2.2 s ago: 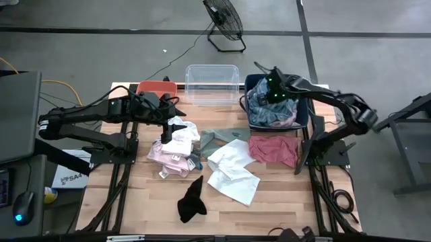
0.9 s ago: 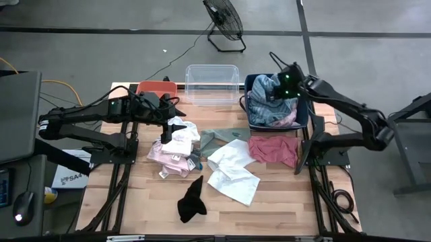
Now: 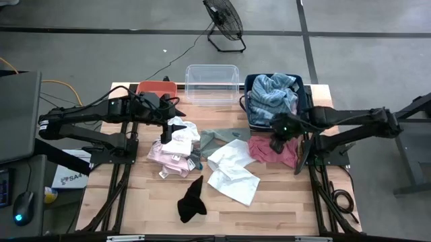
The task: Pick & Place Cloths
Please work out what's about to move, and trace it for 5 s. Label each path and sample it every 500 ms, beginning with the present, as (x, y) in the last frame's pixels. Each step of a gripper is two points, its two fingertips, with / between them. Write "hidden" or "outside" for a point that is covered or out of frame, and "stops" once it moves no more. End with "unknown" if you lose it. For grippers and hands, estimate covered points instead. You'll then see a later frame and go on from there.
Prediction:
pink cloth: (274, 150) (274, 150) (274, 150) (273, 152) (265, 152) (243, 136) (227, 122) (219, 111) (217, 109) (216, 111) (212, 100)
robot's left gripper: (185, 115)/(186, 126) (185, 115)/(186, 126) (185, 115)/(186, 126) (185, 115)/(186, 126) (185, 115)/(186, 126) (186, 114)/(187, 125) (200, 110)/(201, 122) (212, 107)/(212, 125) (216, 102)/(218, 121) (216, 112)/(216, 114) (209, 104)/(209, 104)
robot's right gripper: (271, 138)/(271, 138) (278, 160)/(280, 155) (278, 157)/(282, 149) (277, 159)/(279, 156) (270, 160)/(270, 160) (249, 141)/(249, 141) (233, 126)/(233, 126) (225, 114)/(225, 113) (219, 114)/(219, 114) (219, 114)/(219, 114) (220, 116)/(223, 109)

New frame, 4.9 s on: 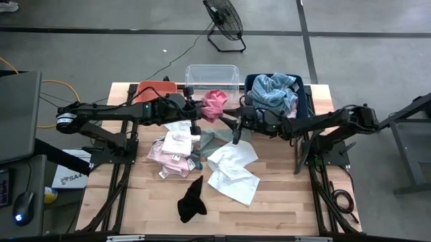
pink cloth: (213, 105) (204, 81) (205, 79) (206, 85) (208, 91) (209, 96) (210, 99) stops
clear plastic bin: (212, 85) (212, 85) (212, 85) (213, 86) (214, 88) (215, 95) stops
robot's left gripper: (210, 107)/(210, 107) (202, 84)/(202, 84) (205, 81)/(205, 81) (206, 82)/(206, 82) (205, 93)/(205, 94) (207, 101)/(208, 101) (205, 92)/(209, 98) (199, 86)/(204, 98) (189, 104)/(192, 118) (186, 111)/(189, 125) (186, 111)/(190, 125)
robot's right gripper: (219, 117)/(221, 111) (226, 117)/(231, 106) (226, 117)/(231, 107) (226, 118)/(232, 107) (226, 118)/(232, 107) (226, 118)/(232, 108) (227, 119)/(232, 109) (228, 124)/(233, 114) (234, 154)/(234, 141) (226, 170)/(225, 159) (226, 169)/(226, 161)

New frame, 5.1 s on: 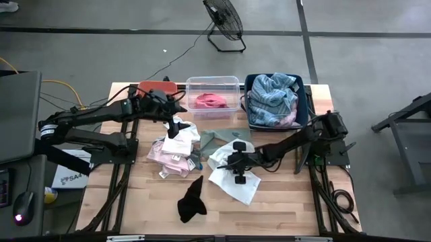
white cloth: (234, 171) (228, 165) (222, 135) (225, 108) (224, 115) (222, 122) (220, 123) (220, 111) (211, 90) (207, 84) (212, 95)
robot's left gripper: (186, 111)/(190, 125) (187, 111)/(190, 125) (189, 110)/(192, 124) (199, 104)/(199, 120) (209, 100)/(209, 117) (217, 112)/(215, 128) (217, 119)/(217, 120) (214, 109)/(215, 109) (205, 84)/(206, 85) (202, 80)/(202, 81) (207, 88)/(208, 90)
robot's right gripper: (226, 168)/(226, 162) (223, 158)/(223, 158) (228, 131)/(228, 131) (233, 104)/(233, 104) (219, 114)/(219, 114) (217, 116)/(217, 116) (217, 116)/(217, 116) (220, 117)/(222, 110) (221, 121)/(224, 110) stops

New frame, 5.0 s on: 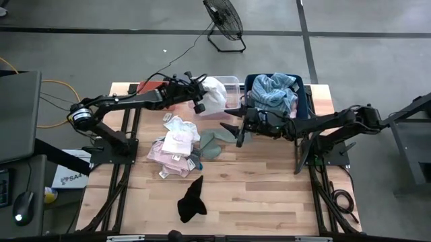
robot's left gripper: (207, 88)/(208, 90) (207, 86)/(212, 100) (200, 79)/(206, 94) (208, 90)/(208, 91) (210, 93)/(210, 93) (205, 91)/(205, 91) (190, 97)/(191, 106) (185, 99)/(186, 109) stops
robot's right gripper: (220, 123)/(224, 112) (221, 125)/(224, 114) (221, 123)/(226, 113) (222, 122)/(226, 112) (222, 122)/(226, 112) (222, 124)/(227, 114) (218, 139)/(221, 128) (219, 142)/(221, 132) (220, 138)/(222, 130) (220, 136)/(220, 136) (220, 125)/(220, 125)

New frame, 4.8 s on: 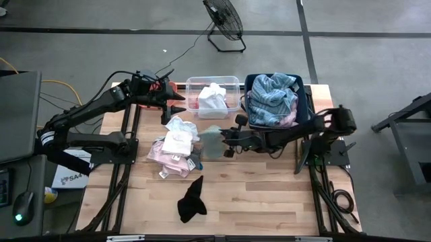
grey-green sock: (215, 141) (215, 132) (216, 126) (218, 122) (220, 126) (219, 132) (219, 134) (218, 133) (196, 113) (169, 89) (158, 90)
robot's left gripper: (184, 99)/(186, 109) (188, 102)/(188, 112) (198, 115)/(195, 126) (208, 115)/(206, 126) (215, 112)/(213, 124) (218, 119)/(216, 131) (217, 121)/(217, 122) (216, 120)/(216, 120) (194, 98)/(194, 98) (165, 76)/(165, 76) (153, 73)/(153, 73)
robot's right gripper: (219, 131)/(219, 131) (220, 119)/(220, 119) (222, 112)/(222, 112) (222, 110)/(222, 110) (218, 117)/(218, 117) (216, 119)/(216, 119) (216, 120)/(216, 120) (216, 122)/(217, 117) (221, 122)/(225, 110) stops

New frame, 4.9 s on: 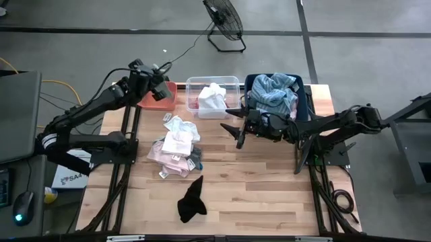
grey-green sock: (160, 89) (156, 93) (156, 99) (156, 99) (157, 99) stops
robot's left gripper: (155, 71)/(155, 71) (154, 78)/(154, 78) (160, 89)/(160, 89) (162, 93)/(162, 94) (160, 90)/(165, 97) (165, 99)/(170, 106) (177, 134)/(175, 142) (183, 155)/(177, 164) (189, 175)/(182, 183) (195, 185)/(188, 192) (195, 190)/(188, 195)
robot's right gripper: (221, 123)/(225, 111) (221, 123)/(225, 111) (221, 124)/(225, 112) (221, 124)/(225, 112) (221, 124)/(225, 112) (221, 124)/(225, 113) (221, 126)/(225, 115) (221, 127)/(225, 115) (221, 134)/(223, 122) (221, 141)/(223, 129) (221, 142)/(224, 129)

